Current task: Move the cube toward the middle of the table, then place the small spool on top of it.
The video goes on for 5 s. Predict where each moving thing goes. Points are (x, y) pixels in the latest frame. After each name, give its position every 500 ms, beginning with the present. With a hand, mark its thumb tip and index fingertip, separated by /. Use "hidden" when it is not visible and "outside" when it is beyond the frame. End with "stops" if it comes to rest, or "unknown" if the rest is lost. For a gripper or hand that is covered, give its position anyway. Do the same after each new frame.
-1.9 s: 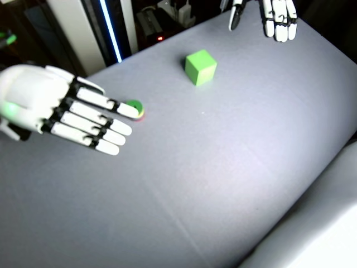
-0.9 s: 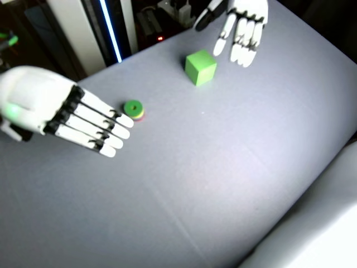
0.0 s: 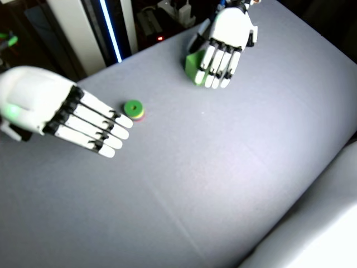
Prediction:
green cube: (201, 68) (226, 70) (224, 93) (216, 105) (211, 107) (200, 104) (206, 105) (213, 106) stops
left robot hand: (96, 109)/(132, 125) (96, 111)/(132, 126) (96, 112)/(131, 128) (99, 112)/(134, 128) (102, 113)/(133, 127) (102, 113)/(121, 122) (103, 113)/(122, 121) (104, 113)/(122, 119) (110, 108)/(134, 111) (116, 103)/(146, 102) (122, 98)/(158, 94)
right robot hand: (190, 51)/(198, 83) (223, 54)/(226, 82) (220, 75)/(224, 104) (213, 89)/(214, 119) (208, 91)/(212, 123) (195, 91)/(213, 126) (200, 91)/(214, 125) (205, 91)/(214, 124) (214, 69)/(231, 96) (223, 47)/(248, 69) (233, 26)/(266, 41)

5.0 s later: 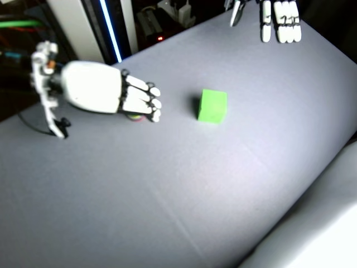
small green striped spool: (134, 111) (134, 111) (134, 111) (133, 111) (134, 113) (137, 119) (137, 119) (137, 119) hidden hidden hidden
left robot hand: (122, 98)/(158, 94) (122, 103)/(155, 101) (124, 104)/(151, 104) (125, 104)/(145, 105) (132, 104)/(147, 106) (148, 104)/(165, 105) (142, 105)/(171, 106) (130, 106)/(161, 104) (126, 113)/(160, 109) (127, 114)/(153, 112) (128, 114)/(149, 115)
right robot hand: (233, 26)/(266, 41) (236, 20)/(273, 33) (238, 17)/(277, 30) (239, 18)/(277, 30) (240, 19)/(277, 30) (241, 20)/(276, 31) (239, 21)/(275, 32) (238, 22)/(274, 35) stops

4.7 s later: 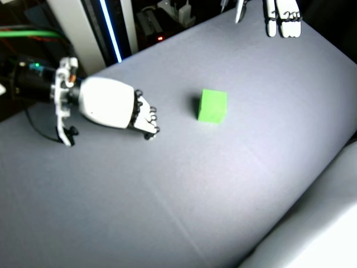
small green striped spool: hidden hidden hidden hidden hidden (194, 112) (205, 108) (207, 105) (210, 102) (212, 101) (214, 100)
left robot hand: (127, 114)/(151, 113) (128, 115)/(147, 115) (129, 115)/(146, 117) (140, 113)/(159, 115) (165, 109)/(185, 111) (187, 105)/(207, 105) (197, 102)/(217, 102) (199, 101)/(219, 100) (201, 100)/(222, 98) (202, 100)/(223, 97) (203, 99)/(225, 97)

